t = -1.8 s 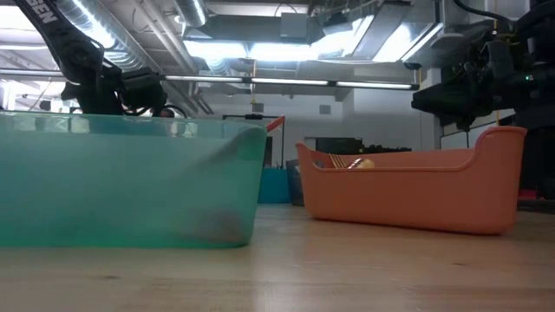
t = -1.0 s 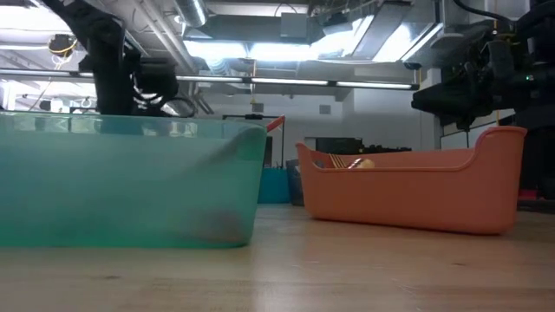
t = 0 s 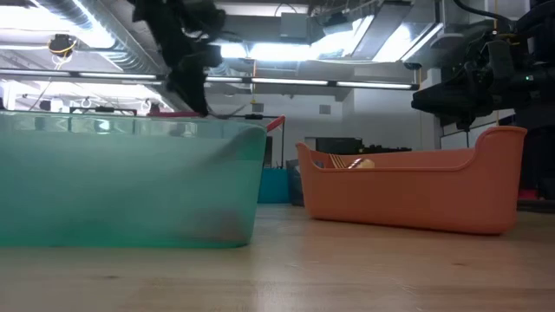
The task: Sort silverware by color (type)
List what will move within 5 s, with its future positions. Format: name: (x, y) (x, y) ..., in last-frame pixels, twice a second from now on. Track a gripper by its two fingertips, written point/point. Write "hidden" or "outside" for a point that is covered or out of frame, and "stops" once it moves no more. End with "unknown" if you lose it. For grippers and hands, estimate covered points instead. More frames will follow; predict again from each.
robot's left gripper: (203, 114)/(204, 114) (243, 134)/(244, 134) (238, 169)/(239, 169) (241, 168)/(243, 168) (244, 168)/(246, 168) (248, 167)/(250, 167) (250, 141)/(251, 141) (253, 76)/(253, 76) outside outside (141, 28)/(141, 28)
robot's right gripper: (413, 99)/(411, 105) (413, 99)/(411, 105) (413, 100)/(411, 106) (413, 100)/(411, 106) (413, 100)/(411, 106) (413, 100)/(411, 106) (414, 103)/(412, 109) (417, 120)/(415, 125) (419, 128)/(417, 132) stops

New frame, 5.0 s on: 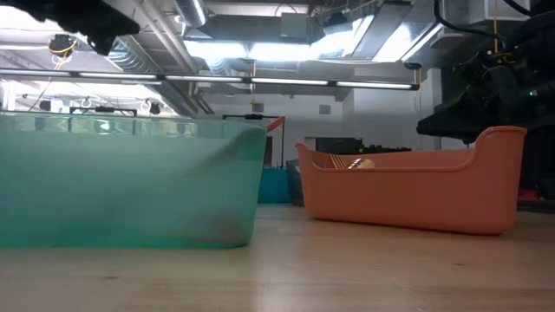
robot's left gripper: (141, 28)/(141, 28) (134, 56)/(134, 56) (134, 70)/(134, 70) stops
robot's right gripper: (419, 127)/(417, 131) (419, 127)/(417, 131) (419, 113)/(418, 118) (425, 83)/(423, 90) (430, 69)/(427, 77) (430, 69)/(427, 77) (430, 69)/(427, 77) (430, 69)/(427, 77) (430, 85)/(427, 93) stops

